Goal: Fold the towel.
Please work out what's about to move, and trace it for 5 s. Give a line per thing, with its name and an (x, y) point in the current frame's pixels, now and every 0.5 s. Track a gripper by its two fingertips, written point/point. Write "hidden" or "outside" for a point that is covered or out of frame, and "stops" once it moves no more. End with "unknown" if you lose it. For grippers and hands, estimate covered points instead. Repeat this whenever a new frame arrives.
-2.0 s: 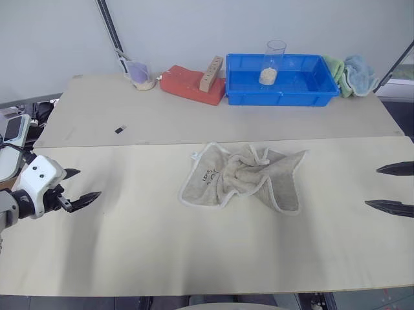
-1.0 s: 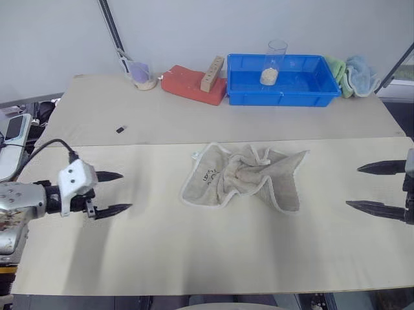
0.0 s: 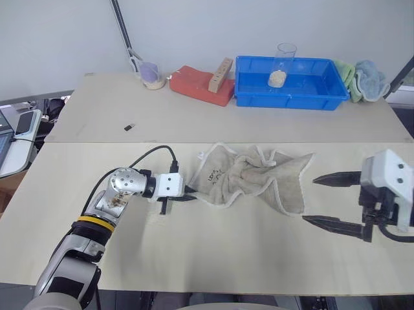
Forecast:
beige towel: (250, 178) (245, 176) (241, 176) (239, 174) (238, 118) (223, 164) (216, 197) (211, 188) (211, 182) stops
left gripper: (197, 191)/(197, 198) (188, 190)/(190, 194) (179, 190)/(182, 194) (153, 182)/(154, 185) (139, 106)/(139, 110) (133, 182)/(135, 185) (121, 226)/(124, 229) (125, 190)/(127, 193) (137, 171)/(139, 173) (139, 158)/(145, 168) (150, 150)/(156, 175)
right gripper: (312, 181)/(302, 217) (296, 200)/(285, 227) (290, 207)/(289, 212) (332, 174)/(332, 177) (351, 87)/(350, 89) (327, 158)/(326, 161) (321, 223)/(320, 226) (306, 180)/(305, 182) (295, 162)/(294, 164) (304, 151)/(295, 160) (317, 152)/(296, 166)

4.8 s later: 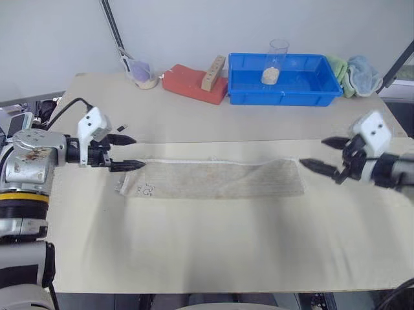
beige towel: (211, 180) (211, 180) (221, 180) (239, 180) (230, 180) (219, 181) (218, 181) (219, 181) (221, 181) (227, 180) (243, 179)
left gripper: (136, 142)/(146, 164) (169, 162)/(170, 192) (182, 168)/(180, 201) (181, 164)/(181, 196) (181, 161)/(182, 194) (175, 161)/(178, 193) (156, 162)/(170, 184) (149, 168)/(165, 180) (157, 180)/(163, 186) (175, 176)/(176, 179) (225, 164)/(227, 166)
right gripper: (321, 141)/(299, 160) (311, 167)/(291, 176) (315, 176)/(301, 182) (328, 173)/(324, 182) (283, 174)/(281, 179) (239, 177)/(236, 180) (238, 171)/(229, 189) (243, 166)/(232, 195) (244, 166)/(237, 199) (253, 168)/(249, 203) (275, 174)/(271, 211)

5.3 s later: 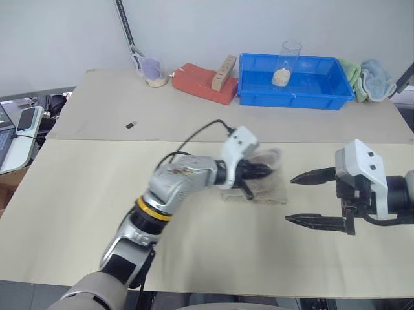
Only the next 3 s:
beige towel: (254, 178) (254, 181) (254, 181) (254, 179) (265, 171) (288, 161) (289, 161)
left gripper: (271, 169)/(273, 171) (273, 165)/(290, 189) (214, 161)/(215, 193) (196, 155)/(195, 191) (189, 149)/(190, 187) (161, 152)/(169, 184) (122, 163)/(136, 190)
right gripper: (290, 181)/(285, 218) (300, 181)/(291, 216) (290, 167)/(271, 186) (281, 166)/(267, 175) (283, 164)/(280, 166) (328, 143)/(314, 155) (342, 155)/(328, 180)

